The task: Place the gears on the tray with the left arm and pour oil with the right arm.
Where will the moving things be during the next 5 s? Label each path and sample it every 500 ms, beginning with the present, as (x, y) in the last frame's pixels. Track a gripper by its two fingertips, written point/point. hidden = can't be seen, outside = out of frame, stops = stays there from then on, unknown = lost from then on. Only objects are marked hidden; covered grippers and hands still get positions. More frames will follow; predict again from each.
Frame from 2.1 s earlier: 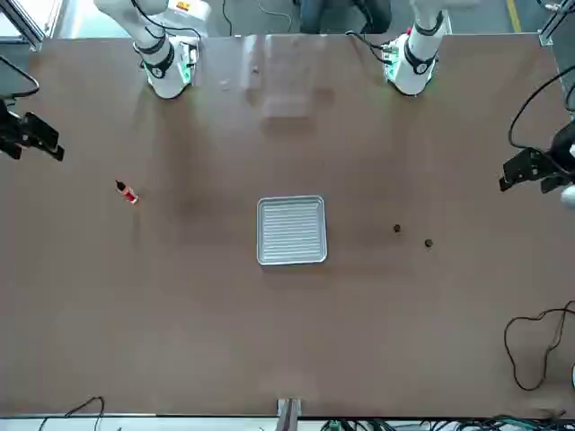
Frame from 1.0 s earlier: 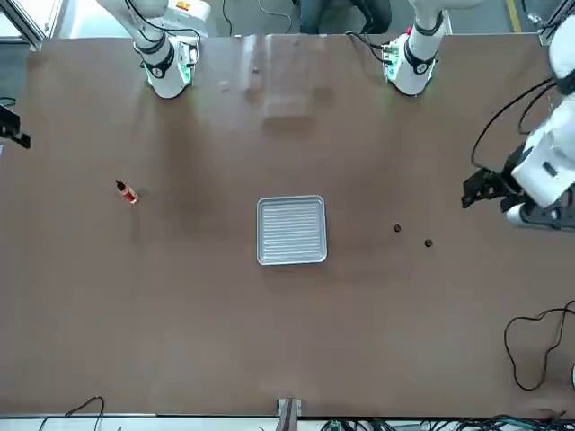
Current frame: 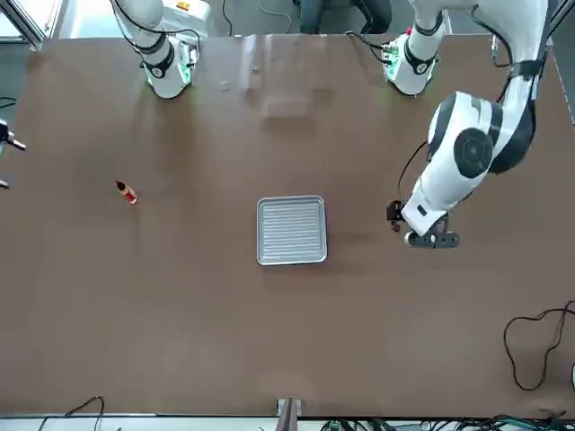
small red oil bottle: (128, 192) (128, 192) (128, 192) (128, 192) (128, 192) (128, 192) (127, 192) (127, 193) (126, 198) (125, 206) (123, 211)
left gripper: (25, 148)/(9, 187) (65, 154)/(55, 189) (97, 167)/(91, 199) (114, 177)/(109, 208) (123, 181)/(119, 208) (130, 184)/(125, 207) (131, 186)/(127, 204) (131, 188)/(127, 201) (130, 193)/(127, 204) (129, 202)/(125, 212) (127, 206)/(123, 217)
right gripper: (394, 227)/(422, 230) (385, 232)/(411, 233) (382, 233)/(407, 234) (384, 233)/(406, 234) (386, 232)/(405, 232) (388, 229)/(404, 230) (390, 229)/(402, 230) (393, 228)/(401, 229) (394, 228)/(401, 229) (394, 228)/(401, 229) (381, 228)/(388, 228)

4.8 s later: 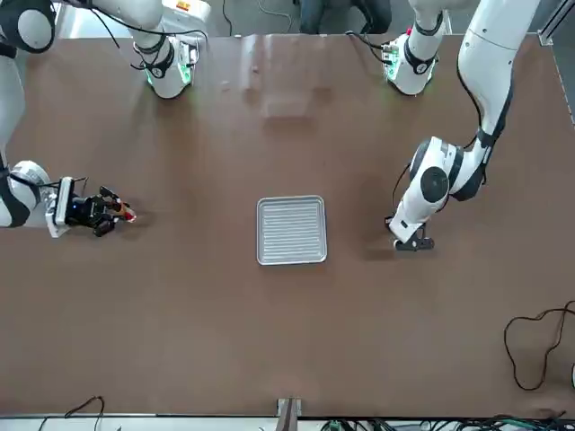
small red oil bottle: (124, 211) (122, 210) (120, 209) (117, 209) (116, 208) (118, 208) (117, 206) (120, 203) (130, 200) (139, 195) (140, 187)
left gripper: (128, 207)/(124, 217) (126, 205)/(123, 216) (124, 204)/(121, 215) (120, 203)/(119, 215) (119, 202)/(118, 215) (121, 201)/(119, 214) (120, 199)/(119, 213) (122, 196)/(121, 211) (132, 192)/(132, 207) (141, 188)/(141, 204) (142, 179)/(143, 195)
right gripper: (394, 228)/(401, 229) (363, 227)/(370, 228) (332, 225)/(339, 226) (305, 224)/(312, 224) (297, 222)/(305, 223) (293, 224)/(300, 225) (288, 225)/(299, 227) (284, 231)/(302, 233) (298, 247)/(320, 250) (340, 259)/(364, 262) (389, 260)/(414, 262)

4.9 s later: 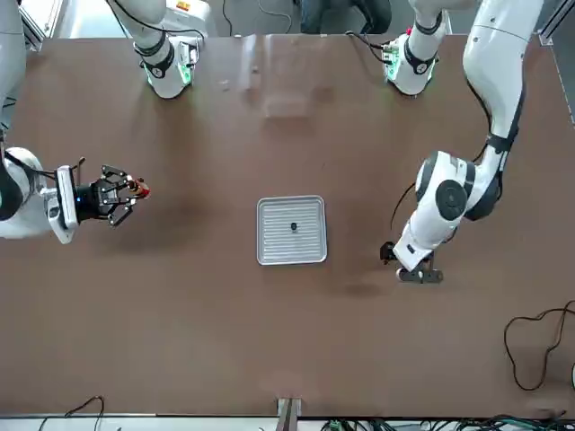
small red oil bottle: (140, 189) (142, 182) (147, 176) (166, 171) (174, 168) (181, 164) (189, 159) (195, 156) (200, 153) (206, 150) (219, 148)
left gripper: (142, 181)/(143, 197) (144, 174)/(145, 190) (150, 167)/(151, 183) (169, 162)/(171, 177) (177, 159)/(179, 174) (184, 155)/(187, 170) (191, 150)/(194, 165) (197, 147)/(200, 161) (201, 144)/(204, 158) (207, 141)/(209, 155) (219, 140)/(222, 153)
right gripper: (385, 261)/(410, 264) (406, 253)/(430, 257) (423, 245)/(444, 250) (421, 243)/(439, 247) (423, 242)/(435, 245) (425, 242)/(433, 244) (415, 241)/(422, 243) (387, 240)/(395, 242) (347, 234)/(354, 235) (305, 223)/(312, 225) (295, 221)/(304, 223)

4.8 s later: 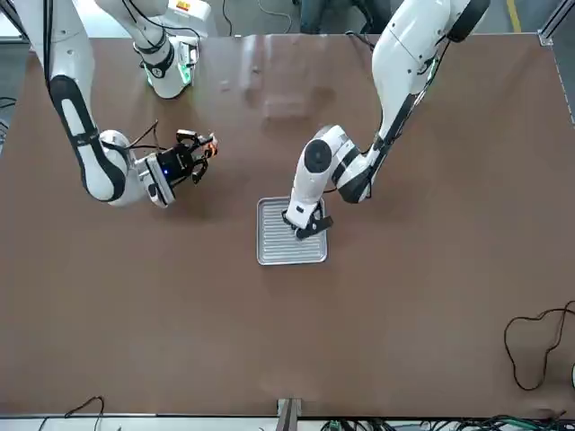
small red oil bottle: (211, 147) (230, 148) (247, 151) (259, 162) (270, 173) (280, 174) (287, 179) (290, 181) (291, 181) stops
left gripper: (212, 139)/(215, 153) (230, 142)/(233, 154) (247, 146)/(249, 157) (260, 157)/(261, 166) (272, 168)/(272, 174) (283, 170)/(283, 176) (290, 175)/(290, 180) (293, 178)/(293, 182) (295, 180)/(295, 183) stops
right gripper: (296, 221)/(304, 223) (293, 221)/(306, 223) (296, 225)/(313, 227) (320, 244)/(341, 247) (343, 264)/(368, 267) (405, 265)/(436, 268) (453, 243)/(490, 245) (478, 219)/(517, 221) (482, 204)/(523, 205) (481, 192)/(522, 194) (480, 186)/(521, 187)

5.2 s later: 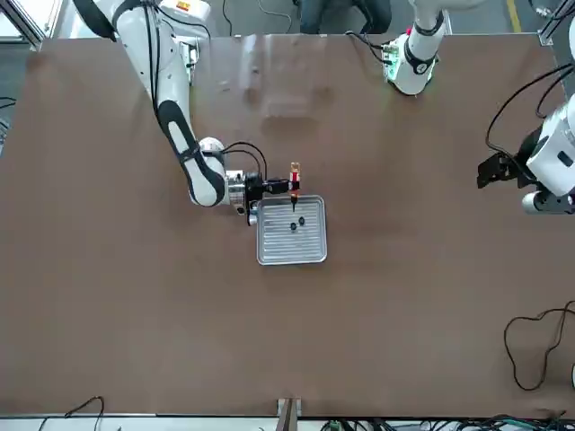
small red oil bottle: (295, 185) (294, 189) (285, 185) (239, 195) (193, 205) (171, 205) (154, 203) (141, 202) (143, 204) (146, 207) (148, 207)
left gripper: (299, 184)/(299, 188) (298, 189)/(298, 192) (289, 181)/(289, 187) (244, 189)/(244, 197) (198, 197)/(198, 207) (175, 197)/(174, 208) (158, 195)/(156, 207) (144, 195)/(142, 207) (147, 198)/(144, 210) (150, 201)/(147, 212) (152, 201)/(148, 213)

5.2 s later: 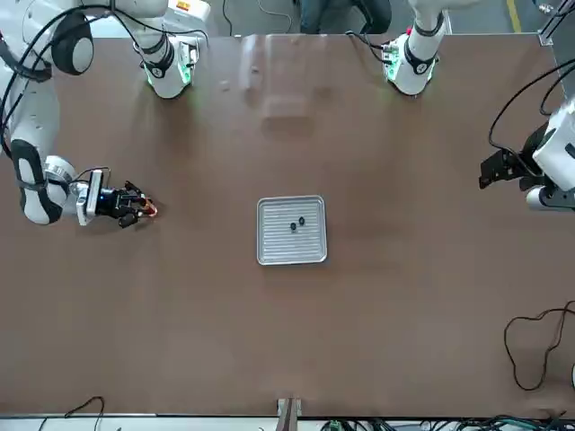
left gripper: (152, 200)/(148, 213) (152, 199)/(148, 215) (150, 194)/(146, 221) (142, 188)/(137, 218) (133, 182)/(128, 216) (123, 175)/(117, 212) (101, 171)/(93, 212) (93, 168)/(81, 207) (76, 163)/(55, 191) (61, 158)/(31, 176) (54, 152)/(18, 161)
right gripper: (482, 187)/(523, 190) (482, 187)/(523, 190) (482, 187)/(523, 190) (488, 188)/(530, 190) (495, 189)/(536, 190) (504, 189)/(545, 189) (509, 189)/(550, 189) (509, 189)/(550, 189) (507, 183)/(549, 184) (505, 177)/(548, 179) (504, 171)/(546, 174)

